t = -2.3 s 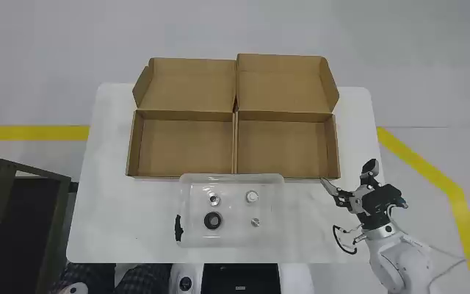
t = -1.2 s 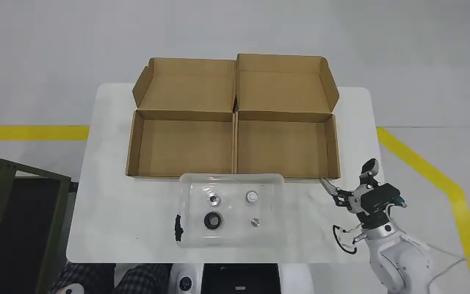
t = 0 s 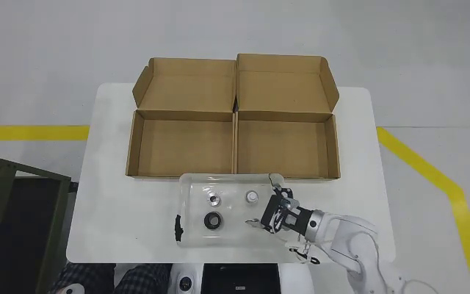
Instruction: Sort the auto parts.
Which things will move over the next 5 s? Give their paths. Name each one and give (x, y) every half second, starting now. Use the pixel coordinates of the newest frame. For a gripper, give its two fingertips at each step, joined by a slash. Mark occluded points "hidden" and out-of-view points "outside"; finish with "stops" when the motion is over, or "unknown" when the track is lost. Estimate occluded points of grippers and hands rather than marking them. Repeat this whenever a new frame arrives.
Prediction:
white plastic bottle: (252, 197) (252, 197) (252, 197) (248, 202) (252, 193) (271, 176) (281, 166) (279, 162) (275, 157) (264, 144) (258, 134)
robot's right gripper: (246, 225)/(267, 177) (238, 226)/(256, 179) (239, 218)/(253, 185) (240, 207)/(245, 195) (241, 203)/(246, 189) (267, 179)/(270, 165) (289, 167)/(290, 155) (288, 168)/(290, 155) (266, 161)/(273, 150) (254, 143)/(263, 135) (250, 134)/(260, 126)

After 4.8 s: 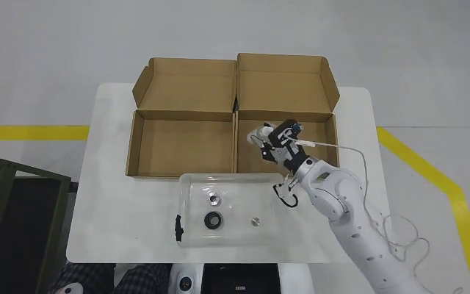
small yellowish part with metal cap: (256, 222) (256, 222) (256, 222) (256, 222) (256, 222) hidden hidden hidden hidden hidden (249, 199)
robot's right gripper: (252, 136)/(261, 128) (248, 134)/(257, 126) (244, 140)/(260, 126) (241, 154)/(274, 120) (239, 203)/(265, 156) (244, 239)/(257, 187) (252, 237)/(259, 190) (253, 233)/(255, 199) (252, 229)/(253, 208) (248, 221)/(248, 216) (241, 201)/(242, 196)

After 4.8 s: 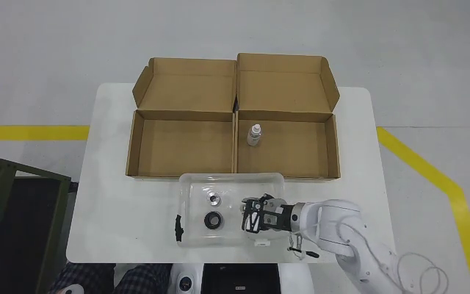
small yellowish part with metal cap: (246, 208) (254, 184) (266, 169) (270, 163) (266, 161) (271, 154) (277, 145) (278, 140) hidden hidden (270, 135)
robot's right gripper: (243, 210)/(244, 206) (250, 180)/(252, 176) (267, 170)/(268, 165) (273, 164)/(275, 159) (268, 164)/(270, 159) (264, 157)/(267, 153) (274, 143)/(276, 140) (271, 138)/(274, 135) (268, 137)/(271, 134) (261, 144)/(275, 128) (262, 145)/(280, 124)

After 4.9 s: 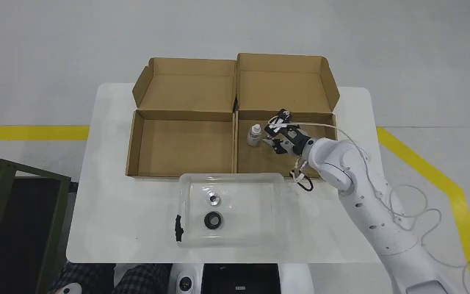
silver metal bushing: (214, 199) (214, 199) (214, 199) (214, 199) (214, 199) (214, 199) (214, 199) hidden hidden (218, 188) (239, 168)
robot's right gripper: (262, 142)/(279, 122) (253, 168)/(271, 140) (231, 205)/(245, 170) (218, 213)/(225, 186) (218, 208)/(224, 184) (217, 208)/(223, 185) (210, 212)/(215, 190) (208, 209)/(211, 191) (206, 207)/(209, 192) (208, 197)/(213, 181) (235, 172)/(241, 155)

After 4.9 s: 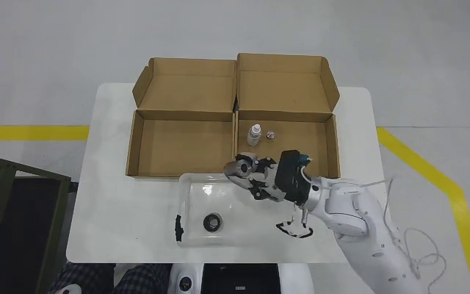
silver metal bushing: (237, 169) (244, 164) (251, 160) (248, 151) (244, 142) (242, 137) (242, 137) (236, 131) (227, 124) (215, 122) (211, 126)
robot's right gripper: (229, 176)/(235, 160) (245, 167)/(250, 150) (245, 167)/(251, 149) (245, 165)/(251, 148) (242, 144)/(247, 131) (234, 144)/(238, 131) (234, 144)/(238, 131) (232, 138)/(238, 125) (217, 131)/(224, 118) (206, 128)/(213, 116) (204, 133)/(209, 121)

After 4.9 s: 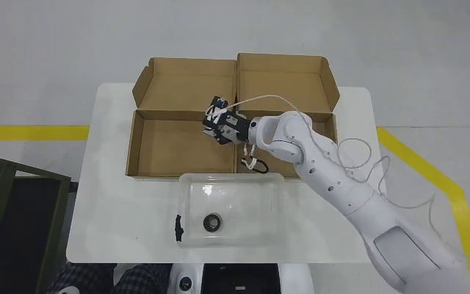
silver metal bushing: (211, 126) hidden hidden hidden hidden (214, 136) stops
robot's right gripper: (204, 131)/(210, 119) (206, 134)/(211, 122) (207, 137)/(212, 126) (202, 141)/(210, 124) (189, 141)/(197, 117) (200, 176)/(207, 141) (210, 211)/(216, 175) (209, 231)/(214, 193) (209, 240)/(211, 201) (210, 242)/(211, 202) (207, 238)/(208, 203)

